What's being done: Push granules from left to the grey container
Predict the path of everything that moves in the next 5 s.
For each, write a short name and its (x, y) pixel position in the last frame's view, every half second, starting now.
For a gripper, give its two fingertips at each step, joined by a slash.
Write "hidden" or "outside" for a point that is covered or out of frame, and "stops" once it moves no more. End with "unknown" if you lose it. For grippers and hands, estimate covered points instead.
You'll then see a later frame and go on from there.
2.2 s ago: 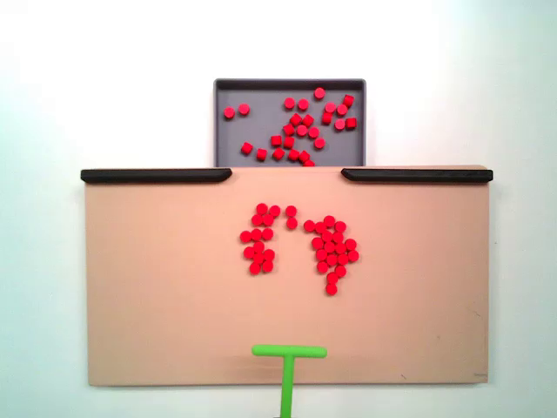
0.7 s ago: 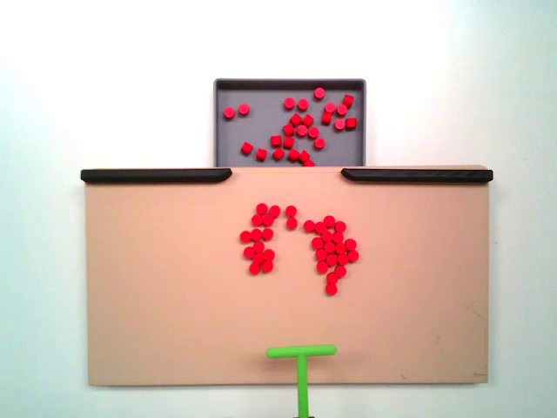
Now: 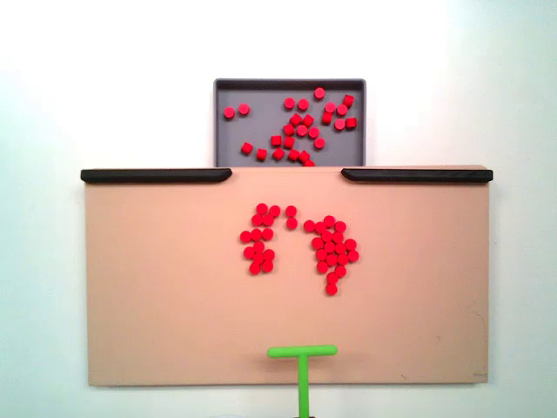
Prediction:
green T-shaped pusher: (304, 395) (285, 396) (265, 397) (245, 399) (224, 401) (195, 357) (164, 300) (171, 279) (181, 268) (188, 262) (196, 259)
black robot gripper: outside outside outside outside (178, 412)/(192, 416) (151, 362)/(163, 379) (117, 300)/(127, 329) (125, 274)/(132, 304) (136, 259)/(140, 289) (143, 254)/(148, 283) (151, 251)/(157, 280)

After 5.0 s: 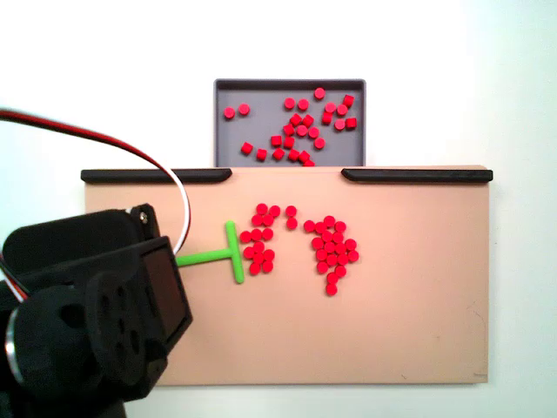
green T-shaped pusher: (196, 259) (207, 254) (215, 249) (218, 245) (223, 240) (231, 234) (235, 229) (242, 223) (253, 217) (257, 207) (258, 246)
cluster of red granules: (265, 237) (269, 236) (273, 236) (276, 235) (280, 233) (285, 229) (289, 226) (293, 221) (295, 215) (295, 210) (294, 208)
black robot gripper: (151, 251)/(157, 280) (163, 248)/(170, 277) (171, 246)/(180, 274) (175, 244)/(185, 272) (181, 243)/(193, 269) (190, 240)/(205, 266) (196, 239)/(213, 263) (205, 237)/(225, 259) (218, 238)/(241, 256) (224, 235)/(252, 249) (228, 283)/(263, 293)

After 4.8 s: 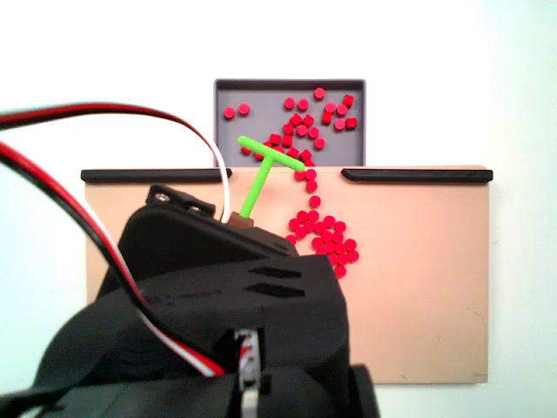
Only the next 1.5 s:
green T-shaped pusher: (252, 198) (267, 320) (277, 343) (275, 343)
black robot gripper: (219, 229)/(252, 242) (242, 363)/(279, 370) (256, 389)/(295, 391) (255, 389)/(294, 391)

